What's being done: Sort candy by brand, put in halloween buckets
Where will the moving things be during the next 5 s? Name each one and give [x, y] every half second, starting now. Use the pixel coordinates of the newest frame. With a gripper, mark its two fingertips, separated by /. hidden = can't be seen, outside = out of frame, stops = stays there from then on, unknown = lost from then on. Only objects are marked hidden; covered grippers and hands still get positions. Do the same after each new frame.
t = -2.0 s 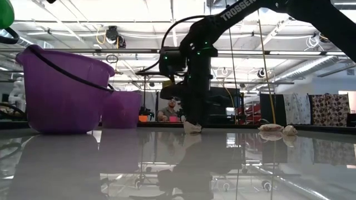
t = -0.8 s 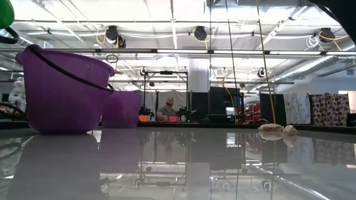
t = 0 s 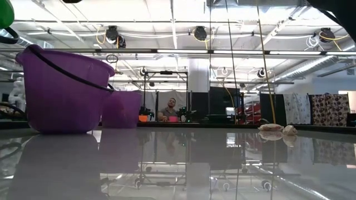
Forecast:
long white and red candy: [270, 128] [270, 128] [270, 128] [270, 128] [269, 128] [267, 127] [265, 127] [264, 127] [264, 127] [258, 125] [225, 107]
robot's left gripper: outside outside outside [72, 4]/outside [80, 11]/outside [83, 13]/[83, 1] [83, 13]/[83, 1] [83, 13]/[83, 1] [82, 13]/[82, 1] [82, 13]/[80, 1] [78, 12]/outside
robot's right gripper: outside outside [198, 42]/[205, 47] [244, 97]/[247, 98] [283, 123]/[281, 121] [267, 130]/[266, 128] [266, 131]/[265, 128] [263, 132]/[263, 128] [263, 131]/[263, 129] [266, 130]/[267, 129] [230, 113]/[232, 113]

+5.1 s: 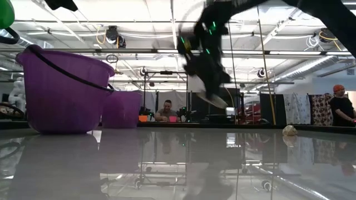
robot's left gripper: [77, 11]/outside [70, 11]/outside [63, 7]/outside [62, 3]/outside [61, 2]/outside outside [69, 2]/outside [73, 6]/outside [76, 8]/outside stops
robot's right gripper: [214, 102]/[216, 103] outside/[109, 3] outside outside outside outside [219, 34]/[223, 41] [264, 93]/[272, 92] [284, 122]/[297, 122] [284, 128]/[299, 128] [284, 128]/[299, 129]

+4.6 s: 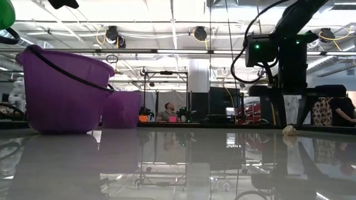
small cream wrapped candy: [290, 131] [289, 131] [288, 131] [267, 122] [182, 42] hidden hidden hidden hidden hidden hidden
robot's left gripper: [78, 9]/outside [78, 8]/outside [78, 9]/outside [78, 9]/outside [78, 8]/outside [79, 8]/outside [72, 6]/outside [68, 5]/outside [72, 1]/outside [76, 1]/outside [80, 6]/outside
robot's right gripper: [284, 128]/[299, 129] [286, 131]/[301, 131] [286, 136]/[297, 136] [263, 127]/[263, 127] [171, 41]/[171, 41] outside outside outside outside outside [238, 28]/[241, 40]

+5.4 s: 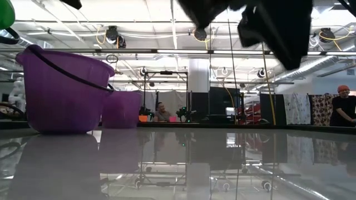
robot's left gripper: [80, 9]/outside [66, 19]/[50, 8] stops
robot's right gripper: [295, 60]/[291, 69] [274, 73]/[272, 80] [265, 78]/[267, 83] [302, 86]/[313, 92] [330, 92]/[343, 100] [338, 91]/[355, 98] outside outside outside [204, 72]/[205, 72] outside

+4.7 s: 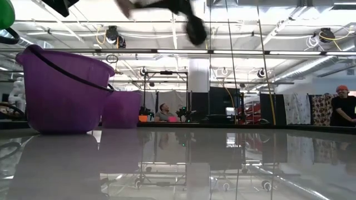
robot's left gripper: [67, 17]/[51, 5] [67, 17]/[51, 6] [58, 17]/[39, 5] [59, 17]/[39, 5] [59, 17]/[39, 5] [59, 17]/[39, 4] [59, 17]/[39, 4] outside outside outside [77, 9]/outside
robot's right gripper: [135, 17]/[135, 17] outside outside outside outside outside outside outside outside outside outside

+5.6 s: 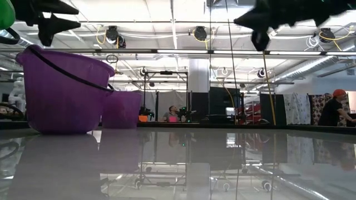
robot's left gripper: [81, 25]/[79, 13] [86, 42]/[82, 28] [87, 46]/[84, 31] [89, 54]/[86, 41] [74, 27]/[60, 10] [64, 10]/outside [71, 20]/[60, 8] stops
robot's right gripper: [231, 20]/[231, 20] [255, 39]/[255, 39] [267, 56]/[267, 57] [281, 75]/[281, 75] stops

